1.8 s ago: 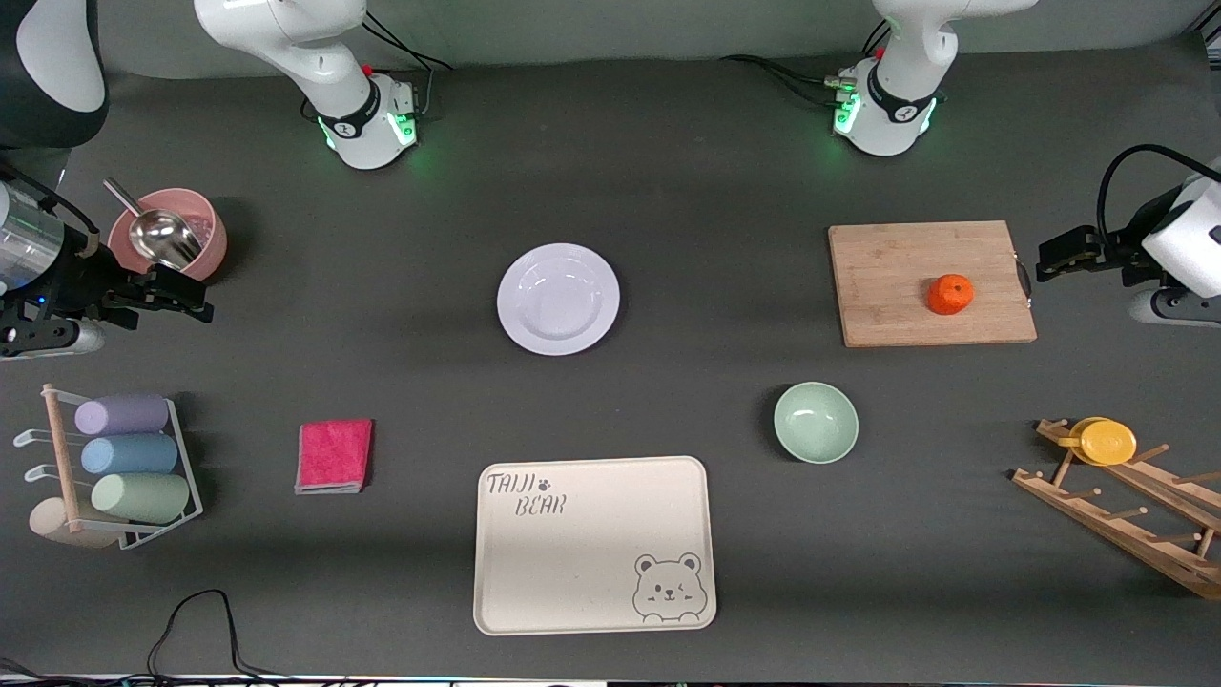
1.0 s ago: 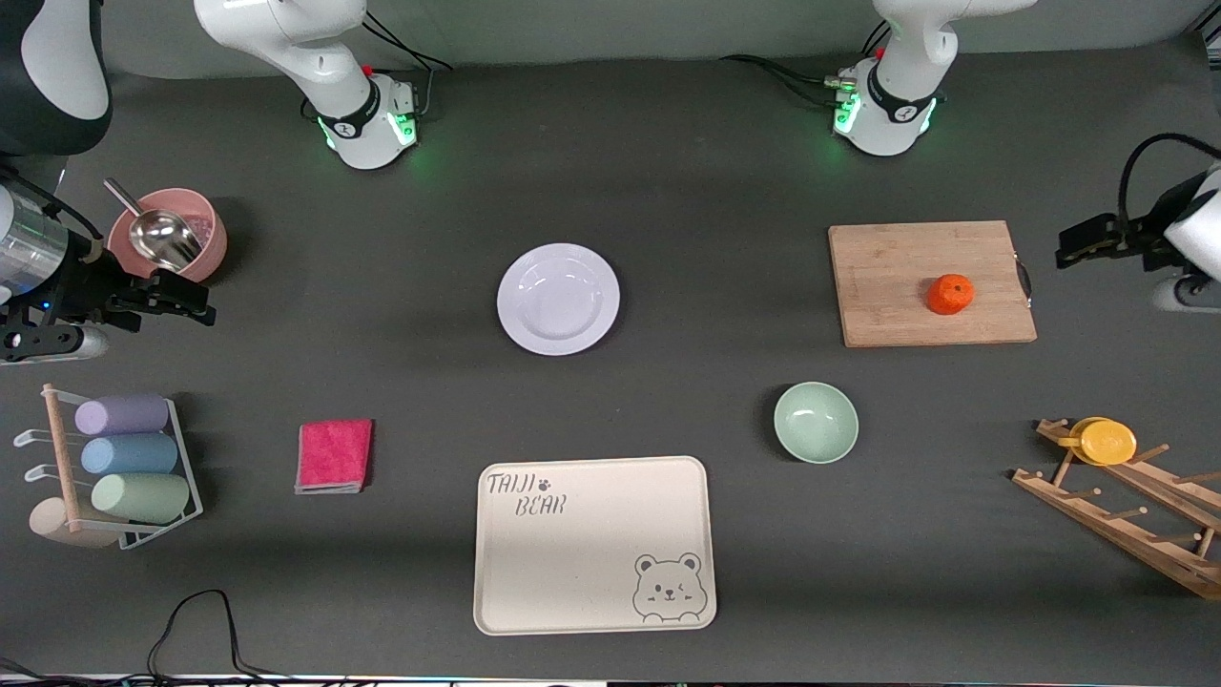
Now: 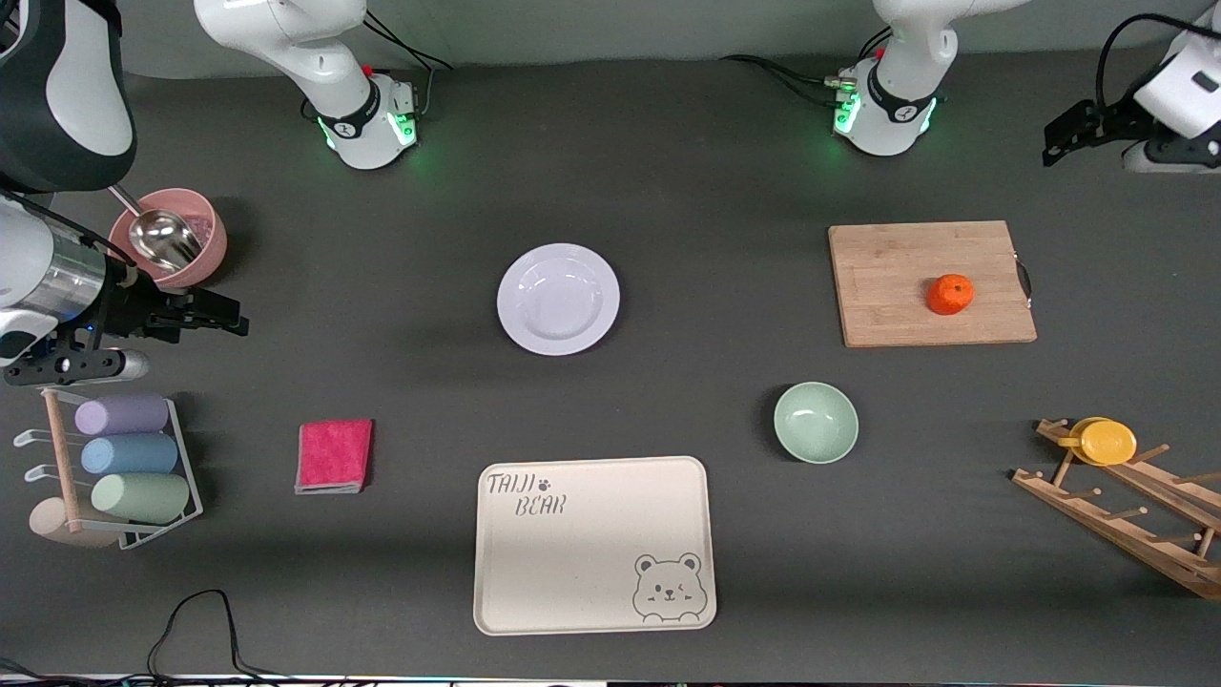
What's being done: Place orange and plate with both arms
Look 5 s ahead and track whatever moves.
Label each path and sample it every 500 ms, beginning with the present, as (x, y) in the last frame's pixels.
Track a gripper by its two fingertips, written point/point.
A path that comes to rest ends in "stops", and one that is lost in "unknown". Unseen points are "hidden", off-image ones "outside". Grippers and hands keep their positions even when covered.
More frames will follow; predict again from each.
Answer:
orange: (950, 294) (950, 294) (950, 294) (950, 294) (949, 295) (947, 297) (966, 295) (1012, 288) (940, 273) (835, 256) (628, 239)
robot's left gripper: (1048, 160)/(1122, 161) (995, 225)/(1058, 227) (955, 262)/(1011, 265) (935, 277)/(987, 282) (925, 286)/(975, 291) (923, 292)/(971, 296) (930, 297)/(965, 300) (976, 292)/(1016, 295) (1012, 269)/(1059, 269) (809, 253)/(854, 248) (605, 237)/(647, 230)
robot's right gripper: (179, 335)/(242, 329) (222, 346)/(282, 350) (306, 379)/(359, 384) (375, 381)/(417, 384) (410, 381)/(437, 383) (410, 351)/(426, 346) (426, 322)/(433, 310) (422, 317)/(427, 306) (416, 330)/(422, 322) (423, 343)/(432, 335) (428, 344)/(438, 338)

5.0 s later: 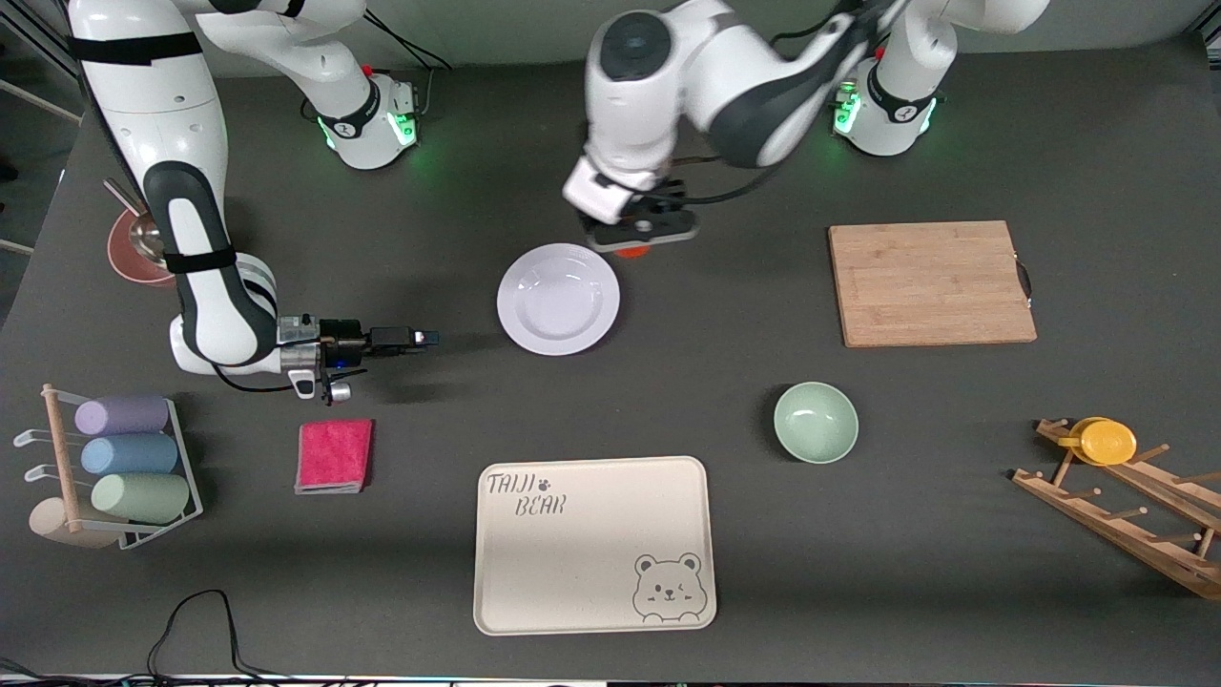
orange: (632, 239) (552, 252) (557, 281) (557, 289) (557, 290) (557, 290) (557, 290) (557, 290) (557, 290) (559, 290) (569, 289)
robot's left gripper: (611, 237)/(653, 230) (529, 250)/(566, 244) (538, 282)/(571, 277) (542, 293)/(575, 288) (530, 295)/(576, 287) (545, 275)/(601, 264) (718, 269)/(789, 256) (932, 289)/(1007, 280) (1034, 300)/(1109, 295) (1034, 293)/(1111, 290) (1036, 289)/(1115, 289)
robot's right gripper: (428, 344)/(438, 338) (430, 344)/(442, 338) (433, 346)/(444, 339) (433, 346)/(444, 339) (433, 346)/(444, 339) (438, 343)/(447, 336) (462, 326)/(469, 319) (481, 316)/(487, 306) (495, 310)/(501, 298) (516, 310)/(520, 299) (529, 309)/(535, 296)

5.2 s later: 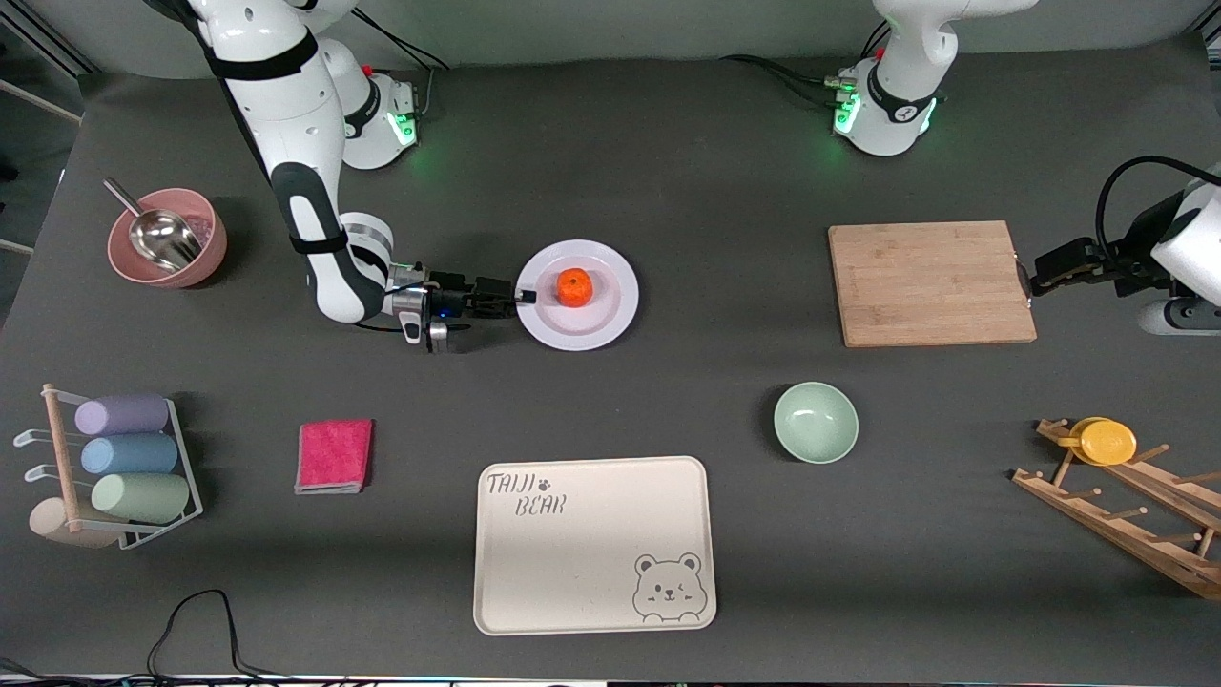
orange: (572, 288) (577, 287) (580, 288) (581, 293) (585, 308) (590, 329) (590, 392) (580, 492) (579, 544) (585, 554) (599, 547)
pale lavender plate: (576, 296) (579, 294) (580, 294) (581, 299) (583, 314) (590, 337) (590, 395) (580, 488) (578, 537) (585, 546) (598, 539)
robot's right gripper: (531, 308)/(536, 297) (532, 307)/(536, 299) (535, 305)/(535, 304) (532, 308)/(533, 307) (536, 320)/(536, 320) (536, 346)/(536, 346) (524, 404)/(523, 404) (515, 493)/(515, 494) (508, 549)/(508, 550) (533, 544)/(533, 545) (550, 538)/(551, 538)

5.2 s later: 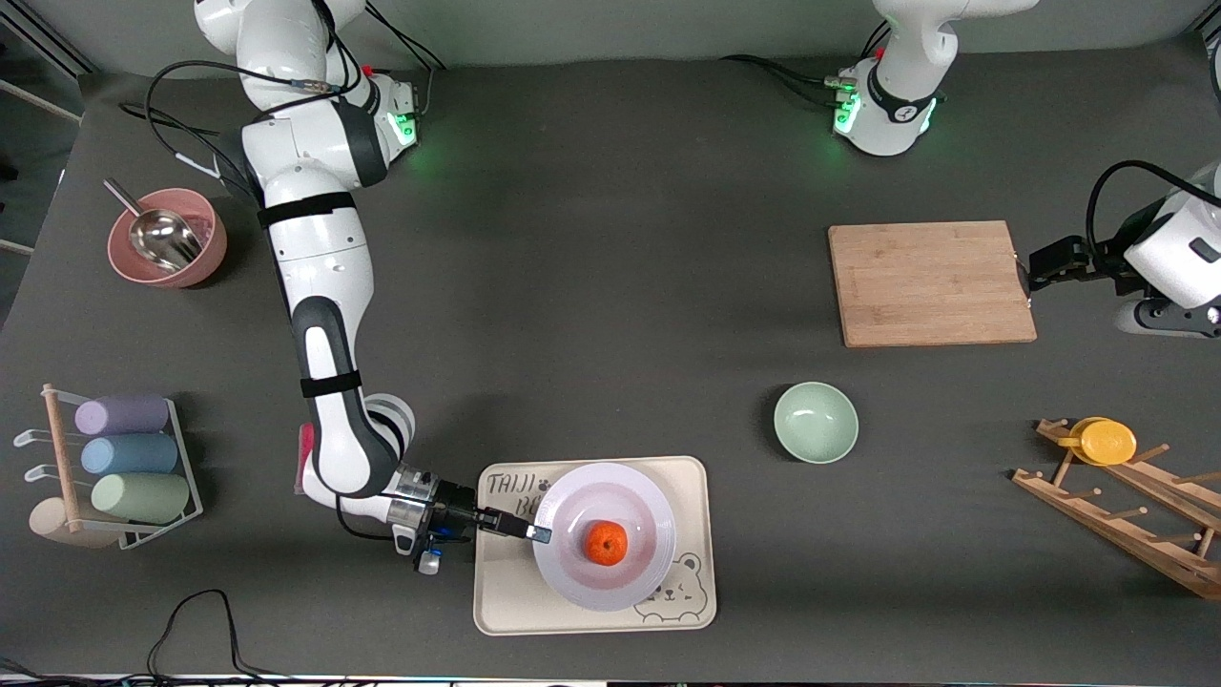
robot's right gripper: (550, 537)/(550, 537) (549, 537)/(549, 537) (543, 539)/(548, 539) (522, 543)/(533, 541) (496, 545)/(516, 541) (448, 529)/(478, 524) (372, 470)/(413, 459) (262, 398)/(316, 385) (191, 337)/(256, 325) (125, 308)/(194, 300) (134, 298)/(204, 286)

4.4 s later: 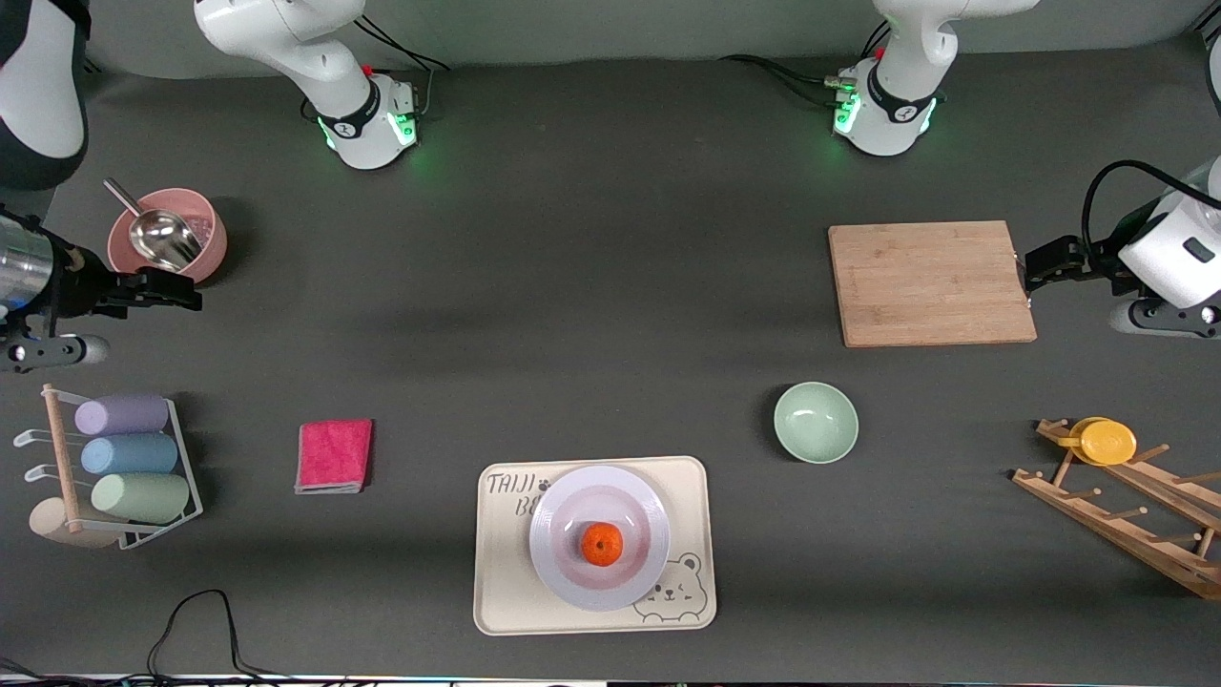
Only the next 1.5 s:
robot's right gripper: (129, 310)/(197, 303) (129, 299)/(200, 288) (127, 292)/(197, 280) (152, 281)/(219, 267)

